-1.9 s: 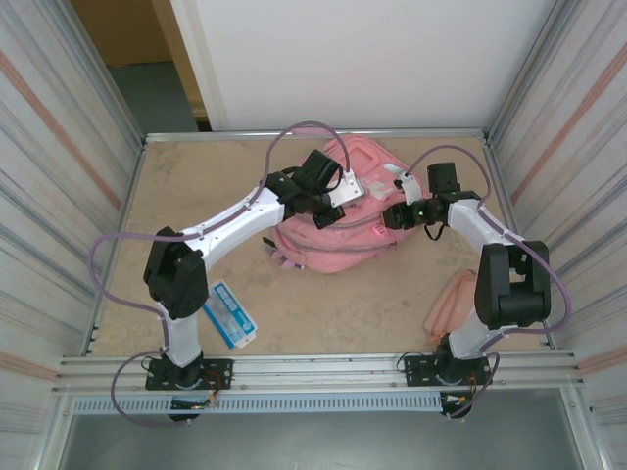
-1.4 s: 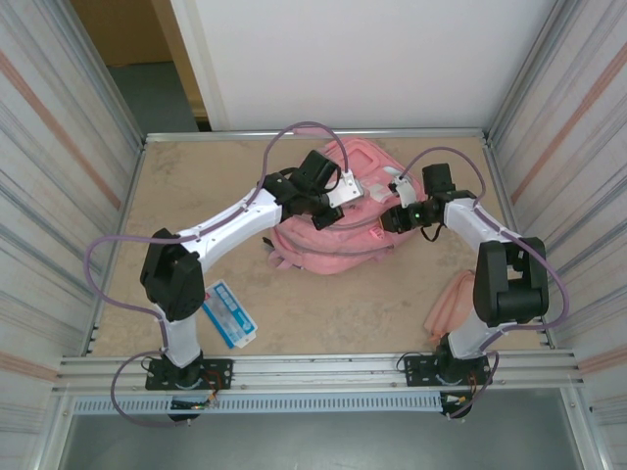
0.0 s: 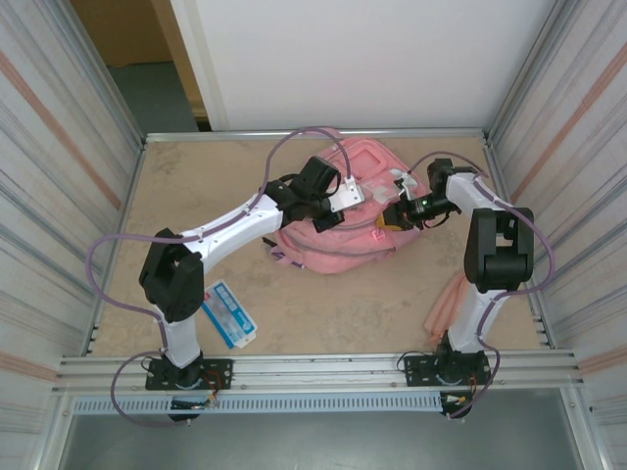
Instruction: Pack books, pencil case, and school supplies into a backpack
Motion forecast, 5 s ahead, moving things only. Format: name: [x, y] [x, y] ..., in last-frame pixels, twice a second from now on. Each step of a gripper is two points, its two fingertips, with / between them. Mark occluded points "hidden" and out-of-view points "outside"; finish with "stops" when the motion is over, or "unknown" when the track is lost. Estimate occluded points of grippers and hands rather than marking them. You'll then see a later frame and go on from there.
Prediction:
pink backpack: [349, 204] [350, 202] [352, 201] [356, 201] [358, 202] [359, 202] [359, 202] [359, 202] [359, 202] [362, 204] [365, 206]
robot's left gripper: [344, 209]/[344, 209] [345, 208]/[345, 209] [347, 206]/[348, 207] [351, 206]/[353, 209] [334, 218]/[347, 225] [334, 250]/[352, 254] [333, 250]/[351, 253] [341, 251]/[346, 252] [343, 251]/[343, 251] [353, 243]/[353, 243] [356, 248]/[356, 249]
robot's right gripper: [377, 224]/[378, 224] [362, 230]/[362, 230] [347, 231]/[348, 231] [340, 238]/[343, 239] [346, 249]/[353, 250] [375, 226]/[387, 226] [378, 227]/[390, 228] [377, 229]/[389, 230] [372, 230]/[384, 232] [352, 231]/[363, 240] [355, 233]/[362, 246]

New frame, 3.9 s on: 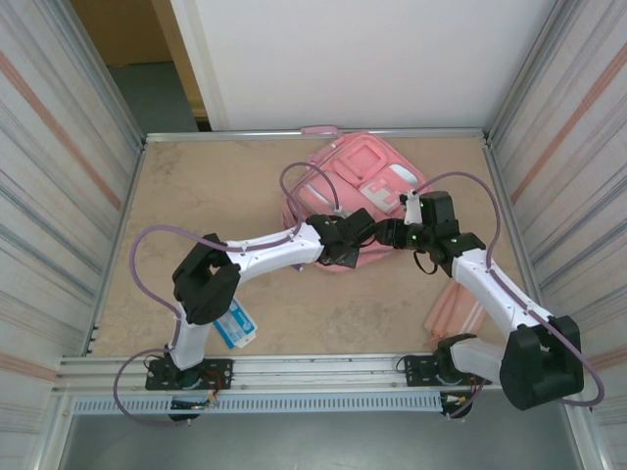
pink backpack: [359, 202] [361, 204] [364, 206] [365, 208] [364, 207] [359, 210] [363, 220] [367, 221] stops
robot's left gripper: [343, 251]/[343, 251] [348, 242]/[349, 243] [356, 248]/[356, 249] [362, 250]/[362, 250] [352, 246]/[352, 247] [329, 237]/[329, 237] [373, 250]/[373, 250] [377, 258]/[377, 258] [372, 258]/[372, 258] [373, 257]/[374, 257] [379, 257]/[379, 257]
robot's right gripper: [375, 229]/[387, 230] [355, 234]/[366, 241] [353, 230]/[361, 243] [362, 237]/[368, 249] [367, 236]/[367, 237] [376, 224]/[382, 233] [380, 238]/[388, 252] [381, 252]/[389, 264] [387, 250]/[392, 260] [383, 251]/[388, 263] [382, 246]/[387, 259]

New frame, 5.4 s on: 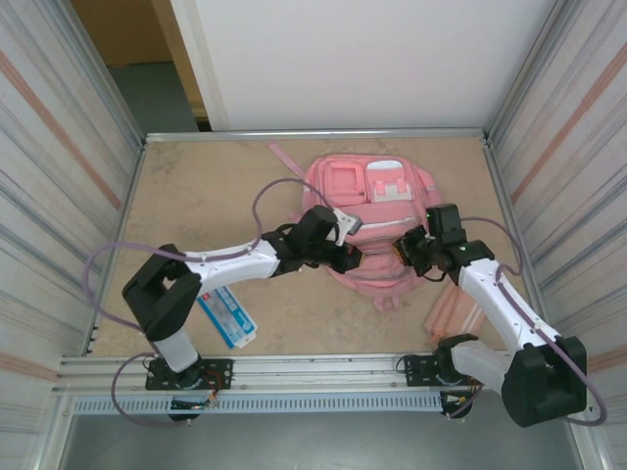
pink backpack: [373, 223] [386, 223] [390, 224] [388, 226] [380, 227] [371, 227] [372, 224] stops
robot's left gripper: [365, 256]/[365, 256] [366, 251]/[366, 252] [377, 260]/[377, 260] [373, 259]/[373, 259] [354, 256]/[354, 257] [316, 217]/[317, 217] [307, 202]/[313, 203] [283, 227]/[294, 227] [272, 246]/[284, 245] [269, 251]/[281, 250] [268, 254]/[280, 252]
robot's right gripper: [394, 248]/[395, 249] [392, 248]/[403, 265] [380, 249]/[394, 266] [376, 252]/[386, 266] [372, 256]/[372, 257] [370, 255]/[370, 256] [360, 256]/[368, 264] [354, 242]/[369, 245] [368, 245]/[389, 240] [351, 251]/[369, 238] [343, 255]/[360, 239]

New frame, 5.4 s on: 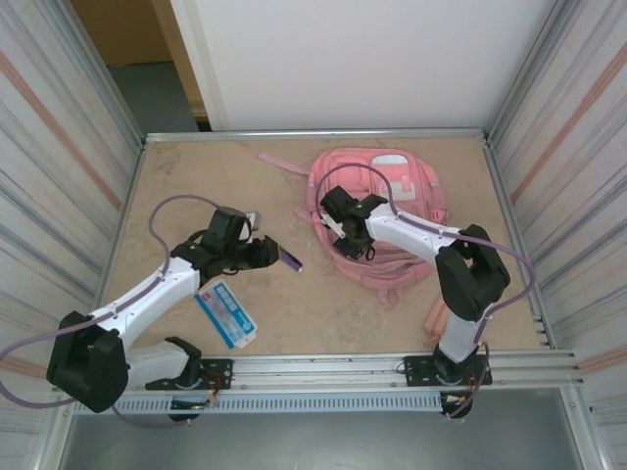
blue and white stationery pack: [226, 313] [226, 313] [226, 313] [226, 313] [234, 312] [247, 309] [252, 308] [256, 305] [259, 281] [259, 269] [269, 259]
robot's left gripper: [267, 252]/[279, 251] [263, 253]/[276, 251] [253, 272]/[267, 269] [230, 284]/[245, 278] [224, 316]/[234, 310] [254, 313]/[255, 313] [255, 315]/[255, 315] [251, 314]/[255, 311] [241, 280]/[255, 270] [253, 257]/[253, 257] [266, 243]/[266, 243]
robot's right gripper: [353, 248]/[357, 244] [348, 197]/[349, 196] [347, 208]/[348, 207] [339, 247]/[345, 243] [284, 273]/[296, 268] [264, 296]/[277, 294] [254, 307]/[263, 306] [263, 310]/[263, 310] [272, 279]/[272, 279] [268, 277]/[270, 277] [277, 262]/[285, 255]

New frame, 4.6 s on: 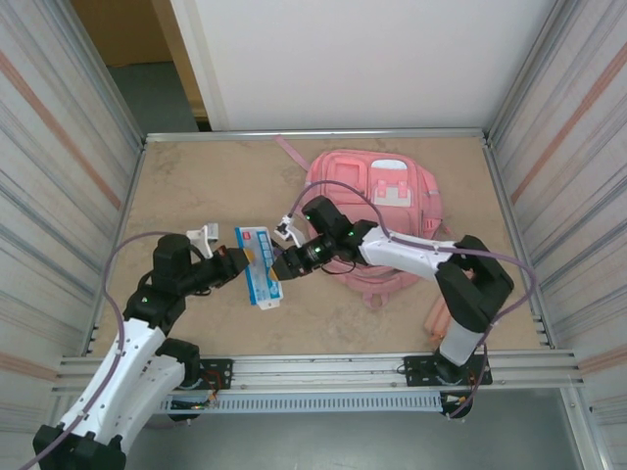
pink backpack: [373, 219] [373, 219] [373, 219] [373, 219] [373, 219] [373, 218] [373, 215] [369, 219] [366, 222] [366, 218] [361, 213]
blue and white stationery pack: [259, 267] [272, 258] [277, 251] [322, 234] [407, 217] [430, 225] [429, 230] [408, 235] [382, 230] [364, 201] hidden
robot's left gripper: [253, 254]/[253, 254] [268, 241]/[269, 241] [269, 239]/[269, 239] [303, 242]/[315, 255] [355, 231]/[365, 257] [363, 235]/[365, 250] [372, 236]/[372, 236] [367, 186]/[368, 186] [369, 179]/[370, 180] [376, 177]/[376, 177] [374, 177]/[374, 178]
robot's right gripper: [269, 277]/[274, 276] [275, 263]/[283, 255] [280, 248]/[280, 247] [323, 222]/[323, 223] [424, 214]/[425, 215] [431, 225]/[431, 225] [430, 227]/[430, 228] [415, 253]/[415, 254] [390, 228]/[390, 229] [368, 195]/[369, 196] [345, 184]/[345, 186]

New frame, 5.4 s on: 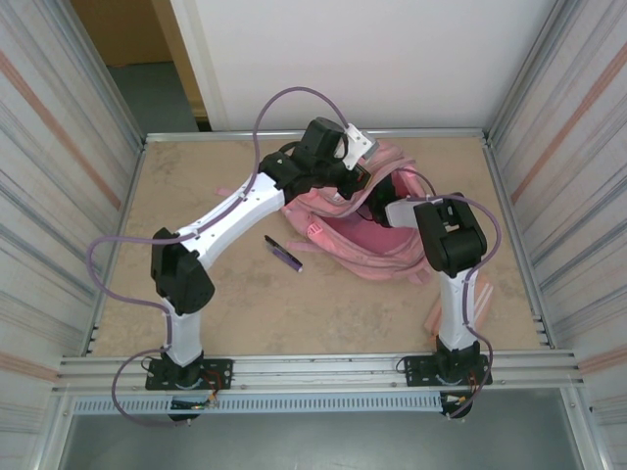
pink backpack: [358, 209] [356, 211] [357, 214] [354, 210] [351, 202] [348, 196] stops
peach fabric pencil case: [458, 307] [458, 307] [458, 307] [455, 306] [448, 305] [436, 302] [412, 294] [410, 292] [405, 285] [393, 267] [376, 245]
robot's left gripper: [372, 175]/[372, 175] [358, 170]/[358, 171] [355, 175]/[355, 175] [354, 175]/[354, 175] [356, 172]/[366, 185] [363, 249]/[374, 258] [363, 286]/[375, 292] [386, 297]/[399, 302] [396, 300]/[402, 301] [392, 283]/[392, 283] [346, 258]/[346, 258]
robot's right gripper: [337, 176]/[338, 182] [345, 178]/[348, 192] [360, 191]/[366, 204] [392, 216]/[404, 227] [468, 269]/[475, 287] [429, 280]/[432, 287] [407, 261]/[412, 271] [432, 272]/[438, 283] [425, 278]/[431, 287] [438, 250]/[449, 267] [398, 230]/[412, 239]

